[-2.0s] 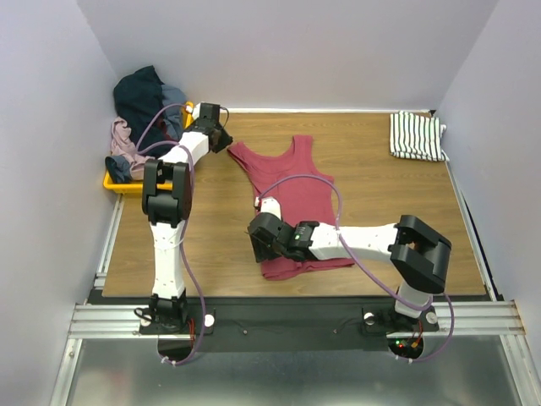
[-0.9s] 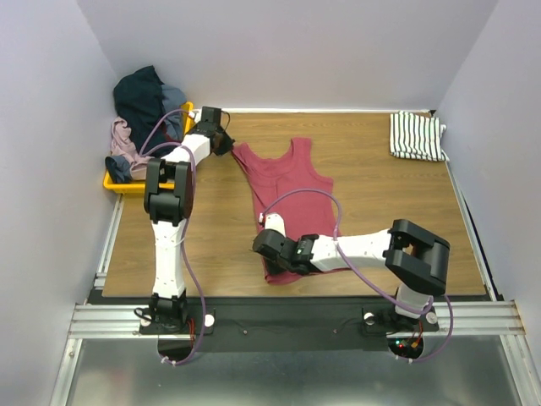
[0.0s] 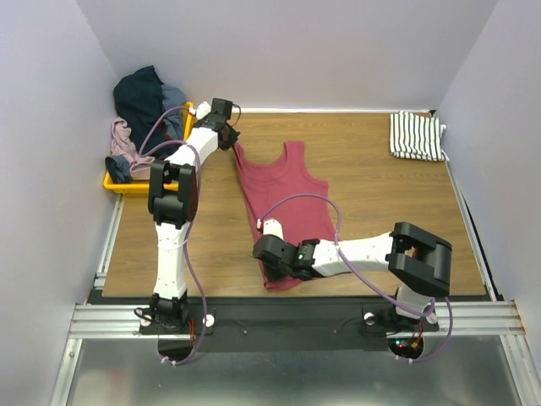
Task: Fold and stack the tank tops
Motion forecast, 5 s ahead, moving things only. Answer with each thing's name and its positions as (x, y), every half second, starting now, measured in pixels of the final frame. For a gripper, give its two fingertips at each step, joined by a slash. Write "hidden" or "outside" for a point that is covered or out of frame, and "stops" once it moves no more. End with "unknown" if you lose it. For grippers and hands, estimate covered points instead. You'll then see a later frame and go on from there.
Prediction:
red tank top: (287, 214) (278, 216) (276, 213) (276, 213) (276, 213) (276, 213) (276, 213) (276, 213) (276, 211) (273, 209) (269, 210)
robot's left gripper: (232, 142)/(232, 142) (230, 135)/(230, 135) (231, 125)/(238, 120) (227, 120)/(231, 116) (300, 201)/(304, 200) (320, 242)/(325, 242) (323, 259)/(331, 261) (324, 266)/(326, 266) (325, 263)/(325, 263) (306, 257)/(306, 257) (291, 262)/(291, 262)
robot's right gripper: (265, 273)/(270, 271) (242, 271)/(248, 268) (234, 255)/(256, 247) (287, 189)/(303, 192) (325, 187)/(336, 191) (322, 192)/(332, 196) (319, 188)/(328, 192) (321, 190)/(324, 191) (321, 186)/(321, 187) (311, 173)/(311, 173) (282, 180)/(282, 180)

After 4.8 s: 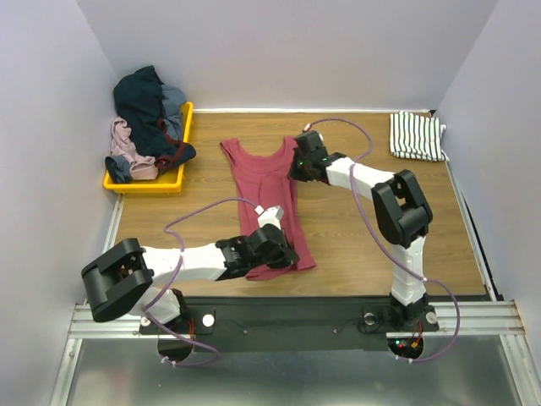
robot's left gripper: (298, 257)/(298, 257) (286, 266)/(286, 266) (277, 267)/(277, 267) (270, 271)/(270, 271) (267, 273)/(268, 272) (254, 258)/(264, 252) (230, 265)/(240, 257) (231, 276)/(242, 267) (237, 279)/(247, 273) (243, 280)/(243, 280) (244, 269)/(244, 268)
robot's right gripper: (290, 175)/(290, 175) (278, 178)/(278, 178) (272, 181)/(273, 181) (269, 182)/(270, 182) (261, 181)/(271, 182) (279, 191)/(297, 192) (301, 245)/(319, 246) (292, 267)/(308, 268) (286, 276)/(300, 278) (292, 284)/(293, 284) (285, 276)/(286, 276)

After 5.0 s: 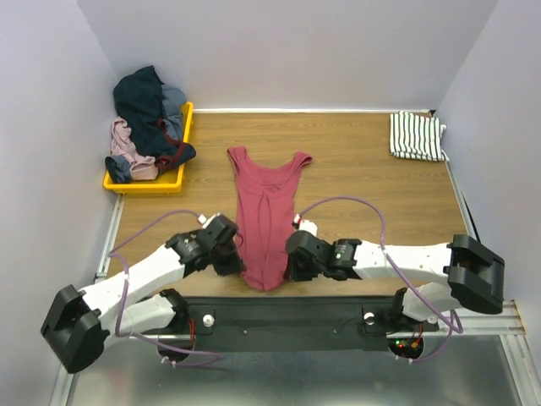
red tank top: (266, 217) (264, 199) (264, 191) (265, 184) (266, 181) (266, 180) (266, 180) (266, 180) (270, 189) (275, 205) (280, 225)
robot's left gripper: (244, 268)/(244, 268) (243, 223)/(244, 222) (245, 192)/(246, 192) (247, 178)/(248, 177) (242, 174)/(252, 164) (225, 179)/(237, 167) (230, 219)/(243, 208) (231, 216)/(242, 206) (237, 210)/(237, 210) (250, 239)/(250, 239) (247, 262)/(249, 261)
robot's right gripper: (285, 276)/(286, 276) (283, 230)/(284, 230) (286, 207)/(287, 207) (288, 190)/(289, 190) (279, 178)/(297, 180) (286, 190)/(306, 192) (279, 216)/(298, 218) (279, 216)/(293, 218) (282, 216)/(284, 217) (300, 240)/(301, 240) (304, 268)/(314, 268)

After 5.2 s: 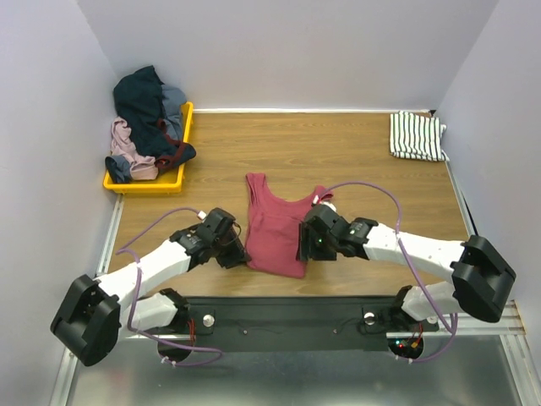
robot's left gripper: (244, 261)/(251, 257) (249, 244)/(255, 241) (293, 241)/(298, 240) (301, 253)/(305, 253) (301, 257)/(305, 257) (302, 259)/(306, 259) (278, 231)/(281, 230) (218, 212)/(221, 209) (223, 222)/(226, 220) (226, 224)/(229, 222) (227, 224)/(230, 222)
robot's right gripper: (297, 258)/(314, 258) (323, 197)/(338, 201) (330, 190)/(342, 194) (329, 190)/(332, 191) (326, 183)/(327, 183) (322, 181)/(329, 184) (282, 169)/(291, 170) (238, 181)/(248, 179) (241, 181)/(251, 179) (239, 183)/(249, 180) (239, 173)/(250, 170)

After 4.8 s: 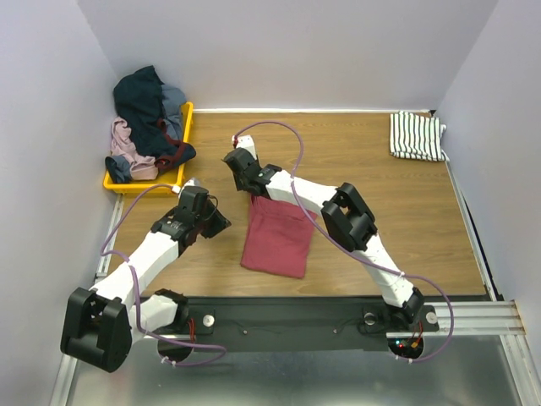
robot's left gripper: (227, 225)/(230, 223) (228, 225)/(231, 223) (230, 231)/(233, 229) (243, 238)/(247, 235) (252, 252)/(254, 250) (252, 253)/(252, 253) (253, 252)/(254, 251) (247, 222)/(253, 219) (237, 243)/(246, 239) (239, 249)/(249, 243) (241, 247)/(249, 242)
robot's right gripper: (241, 179)/(252, 176) (240, 177)/(251, 174) (248, 178)/(249, 178) (253, 169)/(253, 168) (275, 172)/(275, 172) (292, 175)/(292, 175) (293, 170)/(293, 170) (289, 165)/(305, 169) (273, 213)/(292, 209) (275, 276)/(291, 263) (279, 276)/(291, 267)

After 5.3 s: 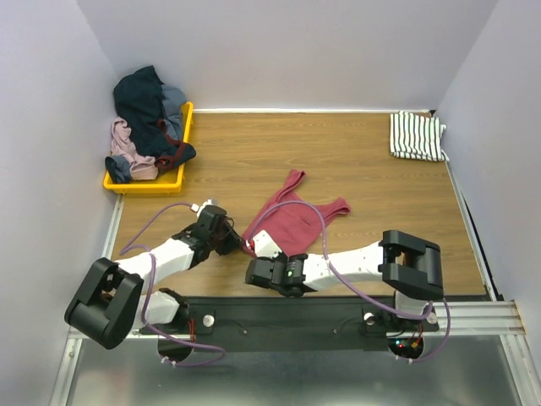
red tank top: (288, 227) (273, 230) (253, 223) (273, 220) (288, 220) (296, 221) (298, 219) (301, 216) (302, 215) (314, 216) (316, 217)
robot's left gripper: (241, 243)/(243, 241) (220, 222)/(221, 221) (213, 193)/(215, 192) (264, 178)/(266, 177) (298, 185)/(299, 185) (306, 190)/(308, 189) (312, 184)/(315, 183) (308, 178)/(316, 175) (279, 202)/(285, 200) (294, 228)/(299, 227) (295, 234)/(300, 233)
robot's right gripper: (282, 271)/(286, 267) (249, 270)/(250, 269) (235, 259)/(236, 258) (280, 236)/(281, 235) (309, 245)/(310, 245) (317, 241)/(320, 241) (317, 241)/(336, 245) (315, 215)/(340, 220) (311, 203)/(329, 206) (329, 211)/(332, 212) (331, 206)/(350, 212)

